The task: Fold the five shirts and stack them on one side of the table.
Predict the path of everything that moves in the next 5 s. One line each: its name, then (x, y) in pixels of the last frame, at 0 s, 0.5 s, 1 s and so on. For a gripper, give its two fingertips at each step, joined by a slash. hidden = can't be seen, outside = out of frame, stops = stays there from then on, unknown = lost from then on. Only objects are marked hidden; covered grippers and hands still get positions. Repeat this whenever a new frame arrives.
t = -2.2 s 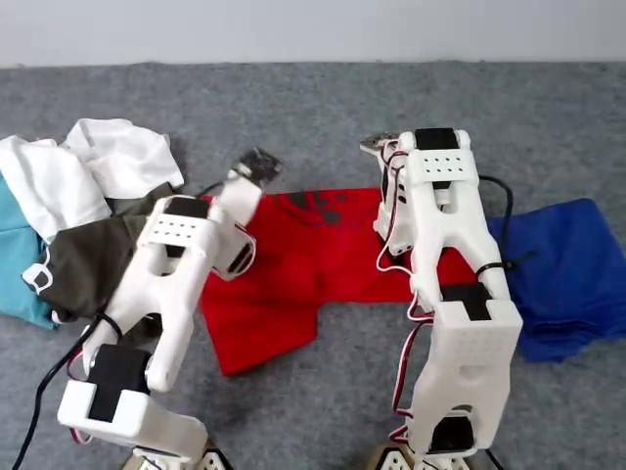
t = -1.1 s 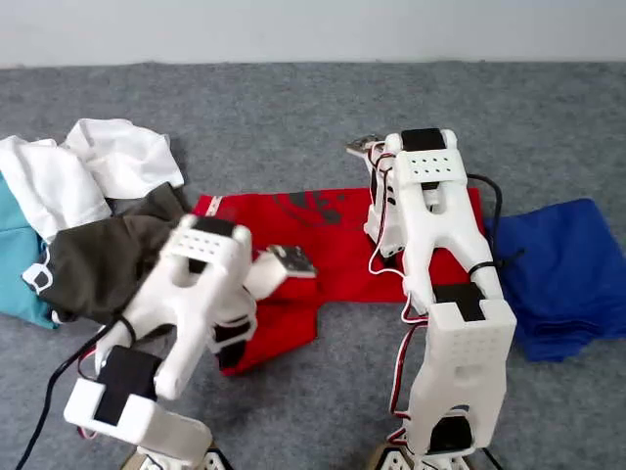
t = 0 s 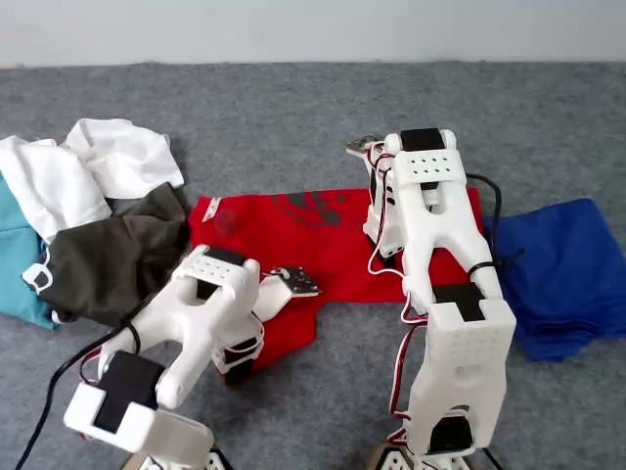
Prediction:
red shirt: (328, 260) (328, 259) (331, 254) (335, 249) (337, 247) stops
left gripper: (226, 372)/(233, 383) (228, 362)/(234, 369) (230, 340)/(236, 345) (231, 311)/(238, 316) (227, 293)/(235, 298) (220, 273)/(228, 277) (226, 267)/(235, 271) (224, 266)/(235, 270) (209, 258)/(219, 261) (209, 252)/(233, 256) (170, 245)/(195, 245)
right gripper: (388, 264)/(411, 262) (388, 264)/(411, 262) (388, 264)/(411, 262) (388, 264)/(411, 262) (388, 264)/(411, 262) (388, 264)/(411, 262) (388, 264)/(411, 262) (364, 274)/(386, 269) (364, 275)/(386, 270) (361, 276)/(383, 271) (311, 286)/(332, 276)

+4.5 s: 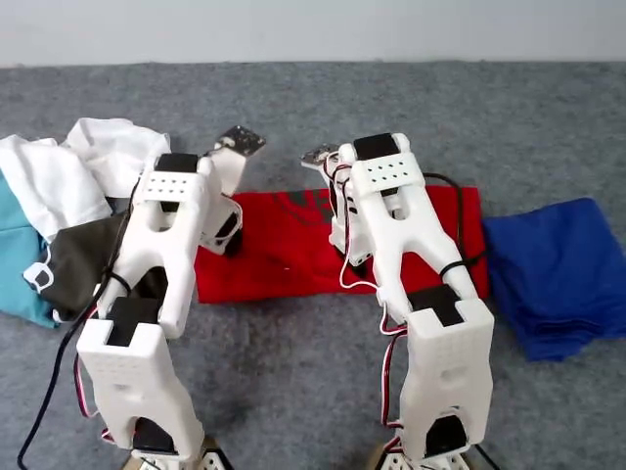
left gripper: (209, 252)/(233, 256) (170, 245)/(195, 245) (147, 241)/(172, 239) (147, 241)/(172, 239) (155, 248)/(181, 248) (176, 264)/(204, 269) (198, 281)/(226, 291) (195, 279)/(223, 288) (198, 276)/(226, 285) (194, 268)/(222, 278) (190, 261)/(218, 271)
right gripper: (361, 276)/(383, 271) (311, 286)/(332, 276) (283, 286)/(303, 274) (290, 276)/(310, 264) (298, 275)/(319, 264) (304, 278)/(324, 267) (309, 281)/(330, 270) (313, 295)/(334, 283) (322, 299)/(342, 288) (365, 280)/(388, 274) (408, 261)/(433, 260)

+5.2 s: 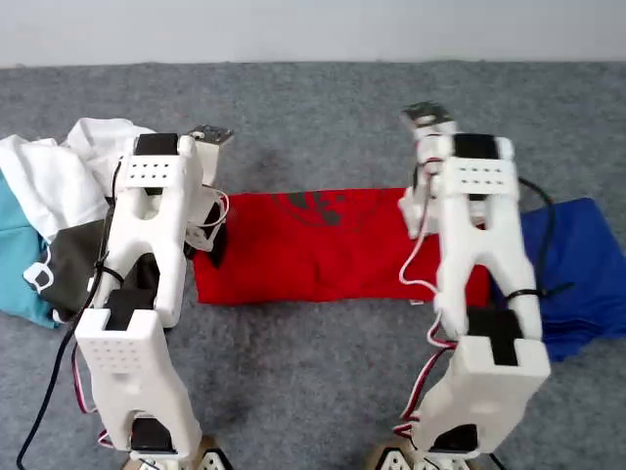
red shirt: (338, 246) (338, 246) (338, 246) (337, 245) (329, 245) (306, 245) (283, 244) (271, 243) (266, 242) stops
dark blue shirt: (559, 277) (559, 277) (557, 277) (549, 275) stops
left gripper: (189, 258)/(216, 268) (189, 258)/(216, 268) (189, 258)/(216, 269) (189, 261)/(216, 271) (189, 261)/(216, 271) (160, 250)/(186, 253) (116, 260)/(142, 257) (96, 267)/(122, 260) stops
right gripper: (425, 254)/(451, 255) (444, 261)/(470, 265) (460, 266)/(483, 272) (465, 261)/(475, 263) (447, 251)/(455, 252) (370, 251)/(378, 249) (291, 245)/(299, 242) (241, 259)/(248, 253) (219, 264)/(226, 258) (214, 261)/(226, 249) (240, 256)/(257, 242)

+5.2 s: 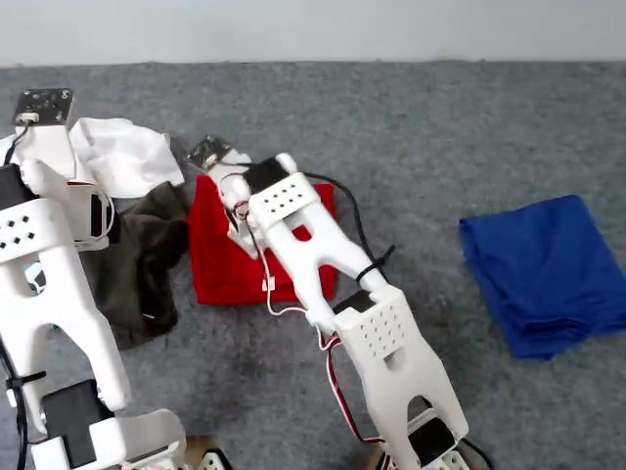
red shirt: (263, 242) (263, 242) (263, 242) (263, 242) (276, 237) (333, 215) (390, 192) (459, 212) (512, 238) (534, 256) (540, 263)
left gripper: (94, 267)/(119, 260) (94, 267)/(119, 260) (94, 267)/(119, 260) (94, 267)/(119, 260) (94, 267)/(119, 260) (94, 267)/(119, 260) (94, 267)/(119, 260) (112, 269)/(136, 265) (119, 269)/(143, 267) stops
right gripper: (257, 255)/(274, 241) (228, 260)/(246, 245) (293, 228)/(312, 217) (298, 231)/(313, 223) (315, 225)/(323, 222) (377, 209)/(385, 208) (440, 194)/(448, 195) (507, 211)/(514, 214) (567, 239)/(573, 244) (592, 262)/(598, 268) (597, 274)/(604, 284)

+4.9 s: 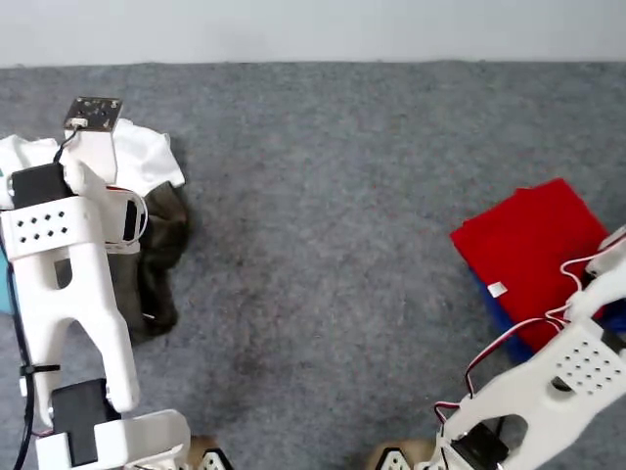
right gripper: (596, 272)/(602, 279) (601, 282)/(616, 302) (511, 267)/(533, 281) (476, 281)/(500, 291) (470, 298)/(495, 307) (485, 317)/(509, 327) (492, 331)/(514, 343) (509, 315)/(530, 328) (553, 290)/(568, 308) (558, 291)/(572, 309) (582, 278)/(595, 299)

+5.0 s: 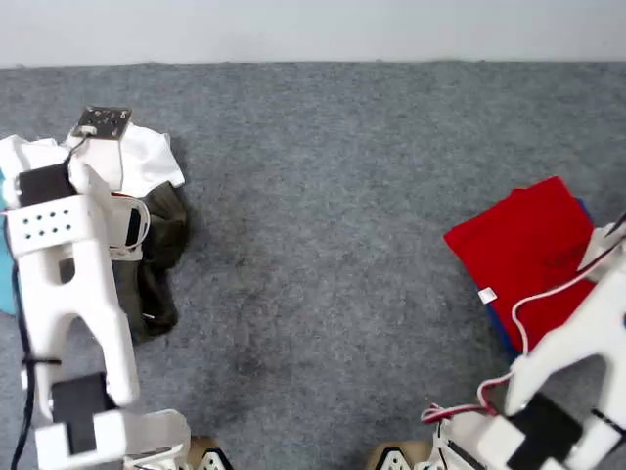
dark olive shirt: (117, 266) (117, 266) (156, 252) (194, 237) (231, 242) (265, 276) (272, 260) (266, 243) stops
left gripper: (123, 277)/(147, 275) (71, 243)/(97, 230) (128, 232)/(148, 226) (185, 222)/(198, 221) (223, 227)/(232, 230) (231, 255)/(240, 259) (219, 229)/(233, 232) (142, 211)/(178, 211) (65, 244)/(95, 228) (50, 253)/(76, 234) (50, 254)/(76, 234)
right gripper: (582, 278)/(595, 299) (542, 316)/(557, 335) (537, 314)/(552, 333) (531, 313)/(548, 330) (527, 313)/(544, 330) (525, 316)/(541, 333) (485, 311)/(505, 321) (358, 311)/(378, 297) (239, 322)/(259, 299) (196, 336)/(214, 310) (202, 319)/(218, 297)

